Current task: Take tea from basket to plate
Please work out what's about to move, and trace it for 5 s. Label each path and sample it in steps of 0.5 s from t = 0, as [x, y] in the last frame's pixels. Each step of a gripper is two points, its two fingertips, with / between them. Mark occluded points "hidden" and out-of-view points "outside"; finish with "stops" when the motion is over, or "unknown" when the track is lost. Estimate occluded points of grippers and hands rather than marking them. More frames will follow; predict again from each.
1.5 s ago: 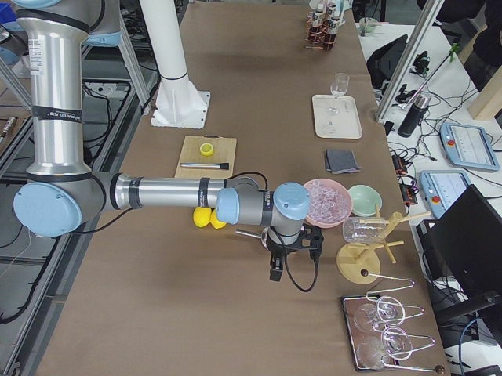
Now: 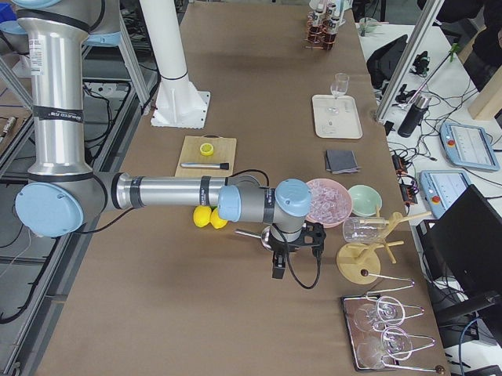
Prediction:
copper wire basket: [322, 30] [322, 30] [322, 30] [322, 30] [322, 30] [322, 30] [322, 30] [322, 30] [323, 29] [324, 28] [309, 44]
tea bottle with white cap: [329, 31] [329, 31] [329, 31] [329, 31] [329, 31] [329, 31] [329, 31] [330, 31] [332, 30] [334, 29] [322, 45]
tea bottle with white cap: [315, 26] [315, 26] [315, 26] [315, 26] [315, 26] [315, 26] [315, 26] [315, 26] [316, 24] [317, 23] [301, 39]
tea bottle with white cap: [326, 21] [326, 21] [326, 21] [326, 21] [326, 21] [326, 21] [326, 21] [326, 21] [327, 19] [328, 17] [312, 32]
robot's left gripper: outside/[273, 6] outside/[273, 6] outside/[275, 6] outside/[286, 3] outside outside outside outside outside outside outside
robot's right gripper: [278, 247]/[276, 274] [279, 246]/[278, 273] [283, 238]/[281, 265] [293, 221]/[300, 247] [296, 182]/[312, 200] [298, 141]/[320, 150] [295, 123]/[318, 130] [290, 114]/[312, 120] [284, 95]/[305, 97] [278, 90]/[299, 93] [275, 87]/[296, 90]

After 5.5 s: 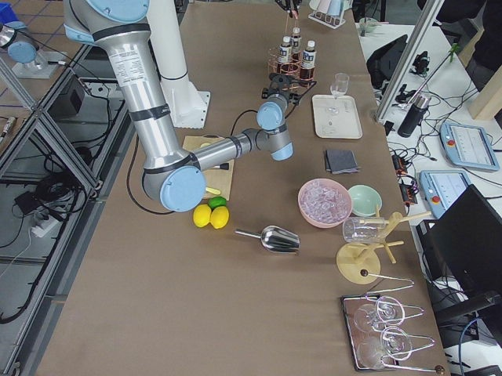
copper wire basket: [292, 63] [278, 79] [265, 95] [258, 103] [258, 103] stops
tea bottle with white cap: [307, 63] [291, 79] [275, 96] [267, 104] [267, 104] [267, 104] [267, 104] [267, 102] [268, 100] [270, 97] [279, 95]
tea bottle with white cap: [284, 57] [270, 74] [257, 90] [250, 98] [250, 98] stops
tea bottle with white cap: [295, 48] [284, 64] [273, 79] [268, 87] stops
robot's left gripper: [295, 18]/[299, 16] [279, 42]/[283, 40] [263, 60]/[268, 59] stops
robot's right gripper: [275, 89]/[296, 92] [275, 91]/[295, 95] [273, 93]/[294, 97] [273, 95]/[293, 99] [268, 96]/[289, 99] [261, 93]/[281, 96] [260, 91]/[279, 94] [260, 91]/[277, 92] [265, 93]/[272, 93] [270, 92]/[277, 92] [275, 80]/[283, 81]

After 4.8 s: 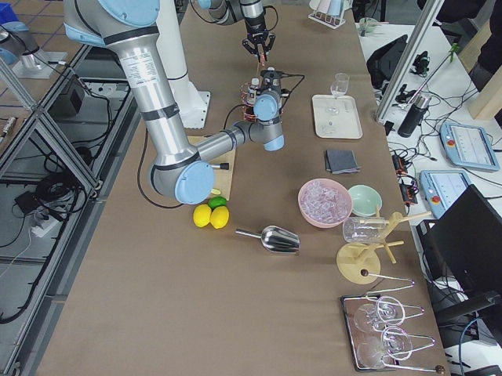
copper wire basket: [260, 102] [263, 97] [266, 92] [268, 87] [269, 71] [273, 58] [289, 49] [320, 33] [326, 31] [329, 32] [331, 33]
tea bottle with white cap: [271, 96] [294, 95] [317, 94] [340, 93] [345, 97] [348, 101] [345, 105] [339, 108] stops
tea bottle with white cap: [253, 99] [256, 93] [258, 87] [260, 81] [263, 64] [268, 49] [283, 41] [314, 28] [320, 27] stops
tea bottle with white cap: [270, 87] [272, 82] [275, 77] [278, 72] [281, 58] [287, 45] [301, 37] [328, 25] [334, 24] [336, 25] [338, 26]
robot's left gripper: [263, 62]/[268, 61] [263, 62]/[268, 61] [266, 56]/[271, 55] [271, 41]/[276, 40] [270, 28]/[274, 28] [283, 9]/[288, 10] outside outside outside outside outside
robot's right gripper: [273, 86]/[280, 86] [286, 67]/[293, 68] [312, 58]/[320, 59] [341, 66]/[349, 68] [354, 73]/[361, 75] [351, 81]/[357, 84] [348, 87]/[354, 90] [343, 89]/[349, 92] [340, 90]/[346, 94] [338, 90]/[346, 95] [335, 86]/[351, 95]

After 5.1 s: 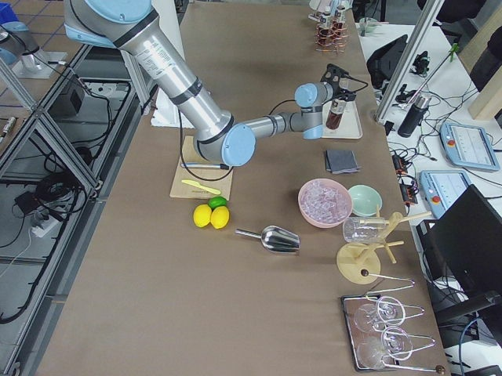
robot's left gripper: outside outside outside outside outside outside/[259, 5] outside/[253, 6] outside/[251, 5] stops
robot's right gripper: [337, 84]/[354, 93] [342, 82]/[360, 92] [337, 96]/[353, 110] [308, 136]/[318, 155] [294, 182]/[297, 204] [283, 227]/[281, 252] [271, 241]/[265, 267] [268, 247]/[262, 273] [265, 250]/[259, 277] stops

